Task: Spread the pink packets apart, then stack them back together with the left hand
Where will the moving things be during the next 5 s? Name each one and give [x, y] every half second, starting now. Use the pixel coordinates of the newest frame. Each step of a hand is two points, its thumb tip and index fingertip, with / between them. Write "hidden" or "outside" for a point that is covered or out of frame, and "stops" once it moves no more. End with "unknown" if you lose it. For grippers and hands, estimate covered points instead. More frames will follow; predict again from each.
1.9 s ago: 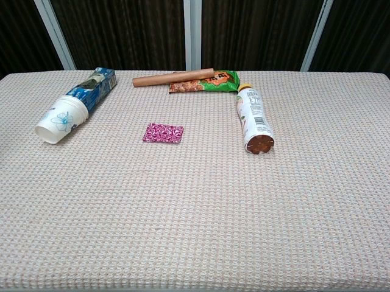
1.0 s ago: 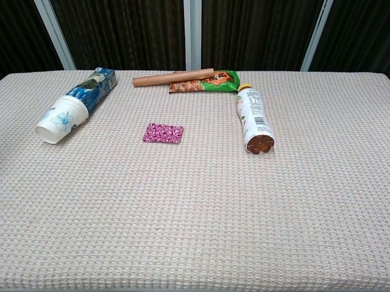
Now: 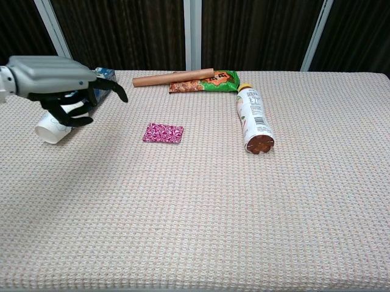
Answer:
pink patterned packet: [163, 133] [163, 133] [163, 133] [161, 140] [157, 153] [157, 156] [157, 156] [157, 169] [157, 173] stops
pink patterned packet: [163, 133] [163, 133] [163, 133] [162, 137] [160, 144] [160, 146] [160, 146] [160, 146] [160, 146] [154, 146] [129, 144]
left robot hand: [92, 120]/[126, 101] [126, 134]/[154, 121] [137, 137]/[163, 127] [136, 145]/[163, 135] [129, 157]/[158, 148] [128, 159]/[158, 149] [129, 161]/[157, 151] [129, 172]/[159, 162] [136, 161]/[166, 148] [140, 159]/[167, 146] [111, 152]/[138, 141]

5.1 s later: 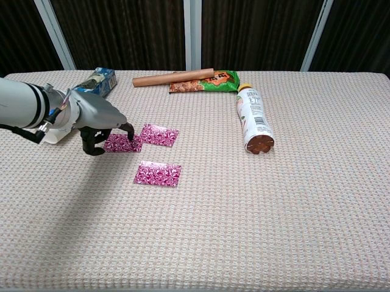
pink patterned packet: [123, 143] [123, 143] [117, 143] [108, 143] [105, 142] [105, 142] [105, 142] [105, 142] [105, 142] [105, 142] hidden
pink patterned packet: [159, 135] [159, 135] [158, 134] [158, 135] [158, 136] [158, 136] [157, 136] [155, 137] [148, 144] [145, 160] [151, 169]
left robot hand: [104, 151]/[130, 140] [104, 147]/[132, 136] [108, 156]/[135, 145] [120, 144]/[147, 127] [138, 140]/[162, 117] [149, 147]/[167, 125] [150, 147]/[165, 127] [148, 147]/[160, 129] [140, 155]/[154, 135] [137, 172]/[150, 150] [143, 181]/[155, 158]

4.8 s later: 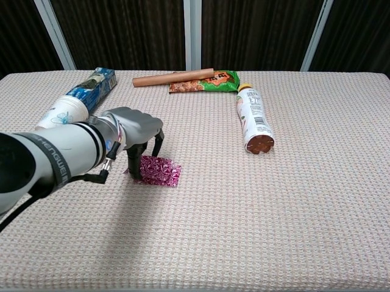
pink patterned packet: hidden hidden hidden hidden hidden [105, 142] [105, 142] [105, 143] [110, 143] [133, 149] [154, 167]
pink patterned packet: [149, 168] [154, 172] stops
left robot hand: [141, 179]/[154, 157] [146, 182]/[158, 160] [147, 184]/[160, 160] [150, 186]/[163, 160] [138, 168]/[153, 142] [110, 144]/[123, 120] [100, 152]/[111, 128] [99, 156]/[109, 133] [104, 156]/[114, 134] [124, 162]/[137, 139] [144, 180]/[159, 155]

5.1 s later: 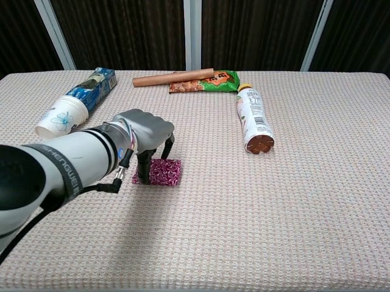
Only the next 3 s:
left robot hand: [147, 184]/[163, 159] [145, 182]/[160, 158] [146, 185]/[161, 161] [145, 184]/[161, 160] [149, 186]/[165, 158] [134, 130]/[155, 88] outside

